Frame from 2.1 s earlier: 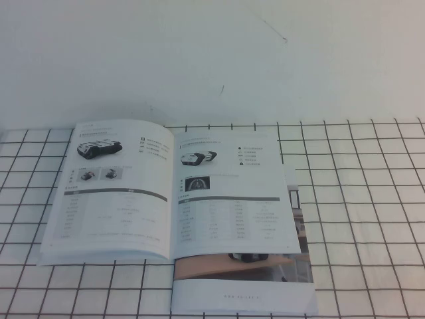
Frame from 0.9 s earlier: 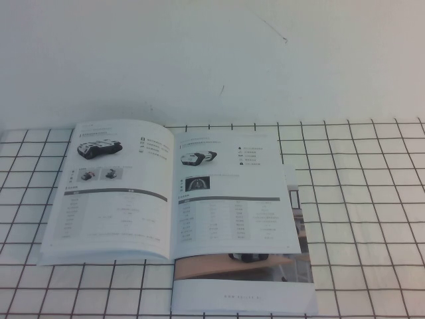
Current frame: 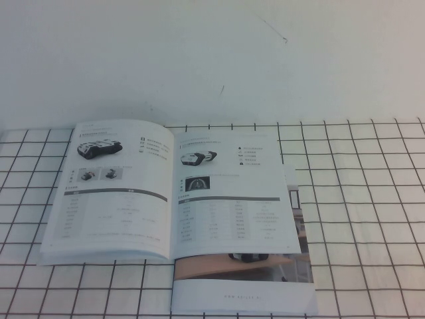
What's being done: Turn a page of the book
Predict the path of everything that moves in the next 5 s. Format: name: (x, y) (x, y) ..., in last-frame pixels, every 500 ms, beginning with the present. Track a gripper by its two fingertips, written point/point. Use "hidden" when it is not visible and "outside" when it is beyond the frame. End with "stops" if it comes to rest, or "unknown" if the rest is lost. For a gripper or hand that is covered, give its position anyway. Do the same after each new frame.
robot's left gripper: outside outside outside outside outside outside (56, 196)/(56, 196) (104, 174)/(104, 174) (146, 183)/(146, 183) (144, 204)/(144, 204) (142, 224)/(142, 224)
robot's right gripper: outside outside outside outside outside outside outside outside (328, 195)/(329, 195) (305, 193)/(316, 190) (289, 200)/(299, 199)

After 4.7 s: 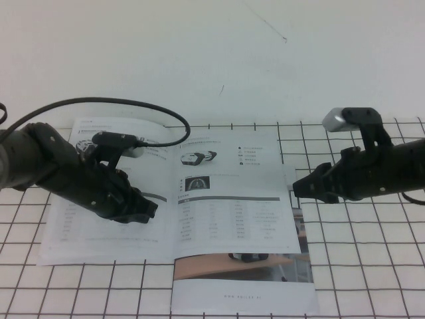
white printed book page: (232, 191) (230, 189) (230, 188) (229, 187) (228, 186) (227, 184) (222, 179) (218, 173) (216, 173) stops
robot's left gripper: (145, 216)/(145, 216) (142, 228)/(142, 228) (143, 228)/(143, 228) (143, 228)/(143, 228) (143, 228)/(143, 228) (143, 229)/(143, 229) (143, 229)/(143, 229) (143, 229)/(143, 229) (143, 229)/(143, 229) (136, 197)/(136, 197) (164, 186)/(164, 187)
robot's right gripper: (295, 191)/(305, 189) (287, 205)/(297, 204) (284, 208)/(294, 208) (278, 207)/(287, 207) (280, 206)/(289, 205) (273, 210)/(282, 209) (264, 204)/(274, 204) (254, 196)/(261, 195) (248, 196)/(255, 195) (248, 192)/(254, 191) (248, 192)/(255, 191)

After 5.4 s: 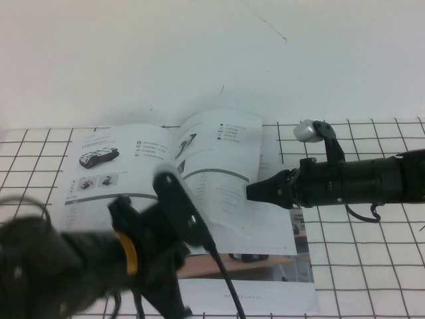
robot's left gripper: (186, 248)/(187, 248) (228, 276)/(228, 276) (240, 257)/(240, 257) (174, 285)/(174, 285) (123, 143)/(124, 143) (152, 138)/(152, 138) (90, 156)/(90, 156) (158, 248)/(158, 248) (215, 246)/(215, 246) (211, 240)/(211, 240) (198, 222)/(198, 222)

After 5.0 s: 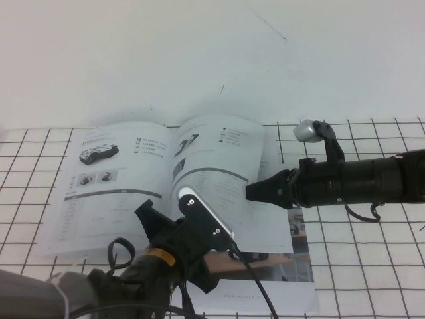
white printed book page: (214, 169) (206, 162) (193, 150) (161, 153) (112, 166) (109, 177) (108, 179) stops
robot's left gripper: (198, 222)/(198, 222) (193, 212)/(193, 212) (191, 207)/(192, 207) (172, 199)/(172, 199) (90, 206)/(90, 206) (102, 234)/(102, 234) (104, 232)/(104, 232) (116, 192)/(116, 192) (143, 245)/(143, 245) (70, 288)/(70, 288) (59, 278)/(59, 278)
robot's right gripper: (248, 192)/(255, 191) (268, 184)/(275, 184) (263, 211)/(265, 209) (258, 230)/(258, 230) (258, 230)/(258, 230) (258, 231)/(258, 231) (272, 179)/(272, 179) (320, 104)/(320, 104) outside outside outside

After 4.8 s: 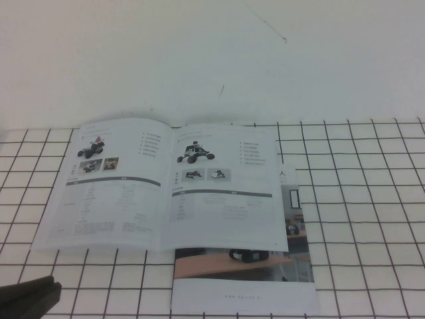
robot's left gripper: (59, 279)/(59, 279) (59, 278)/(59, 278) (36, 243)/(36, 243) outside outside stops

